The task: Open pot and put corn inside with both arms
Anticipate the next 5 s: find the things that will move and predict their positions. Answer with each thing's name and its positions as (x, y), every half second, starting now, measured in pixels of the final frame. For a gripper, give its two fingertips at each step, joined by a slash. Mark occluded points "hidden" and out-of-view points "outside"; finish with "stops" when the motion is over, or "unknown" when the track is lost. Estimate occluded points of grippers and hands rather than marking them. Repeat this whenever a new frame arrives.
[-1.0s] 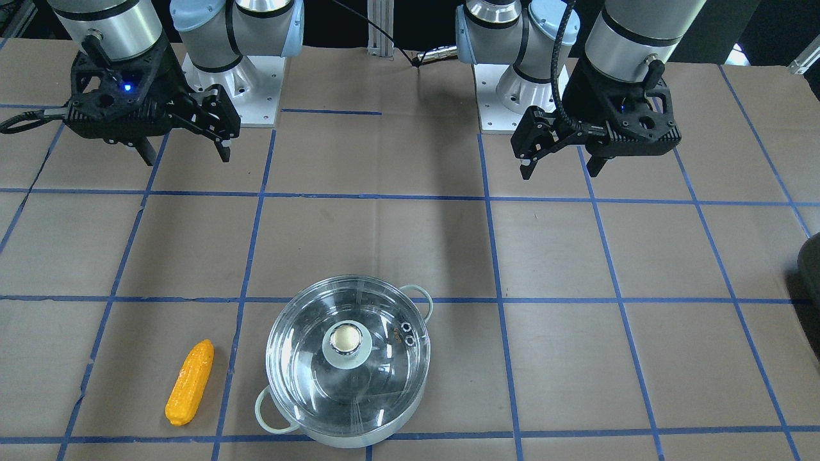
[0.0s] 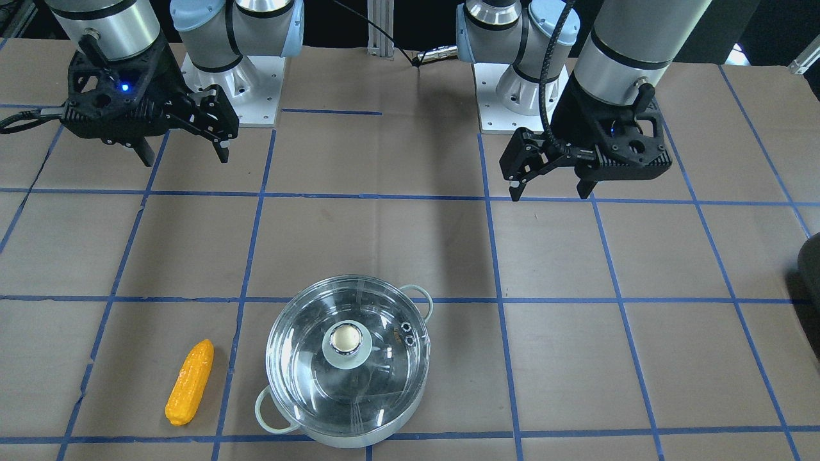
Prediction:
glass pot lid with knob: (347, 353) (347, 353) (347, 353) (345, 354) (344, 354) (393, 346) (535, 331) (591, 336) (586, 353) (578, 360) (575, 362)
yellow corn cob: (190, 382) (190, 382) (190, 382) (190, 382) (190, 382) (185, 379) (169, 373) (222, 364) (316, 356) (349, 370) (360, 374)
robot's left gripper: (575, 196)/(513, 198) (478, 275)/(412, 274) (390, 323)/(327, 322) (373, 336)/(311, 334) (356, 341)/(323, 340) (380, 319)/(345, 317) (549, 310)/(514, 309) (636, 321)/(608, 320) (607, 344)/(582, 343) (618, 336)/(571, 333) (605, 237)/(551, 235)
robot's right gripper: (225, 161)/(156, 164) (215, 187)/(147, 190) (206, 273)/(143, 274) (218, 341)/(163, 342) (219, 367)/(168, 366) (216, 374)/(174, 373) (193, 376)/(171, 375) (218, 331)/(191, 332) (334, 336)/(309, 339) (370, 356)/(348, 360) (374, 357)/(343, 363)

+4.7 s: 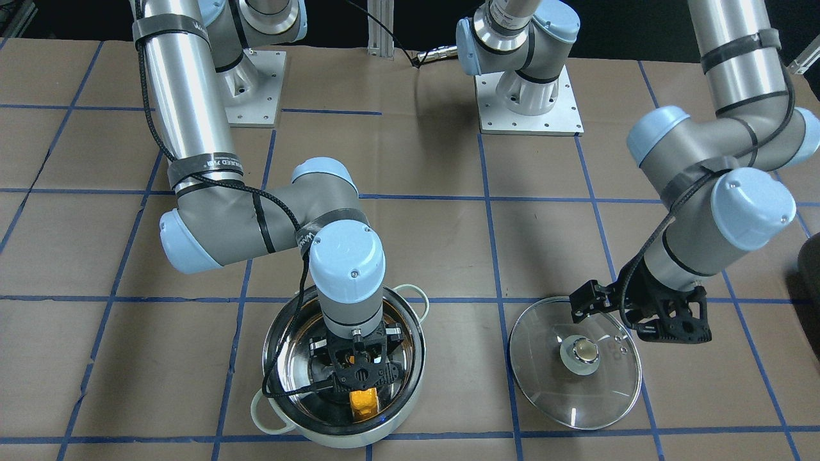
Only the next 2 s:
robot's left gripper: (621, 320)/(572, 317) (586, 194)/(529, 191) (558, 165)/(501, 161) (567, 165)/(509, 162) (567, 164)/(509, 160)
robot's right gripper: (370, 360)/(349, 364) (376, 347)/(331, 355) (291, 252)/(231, 257) (237, 171)/(179, 171) (238, 153)/(176, 153)

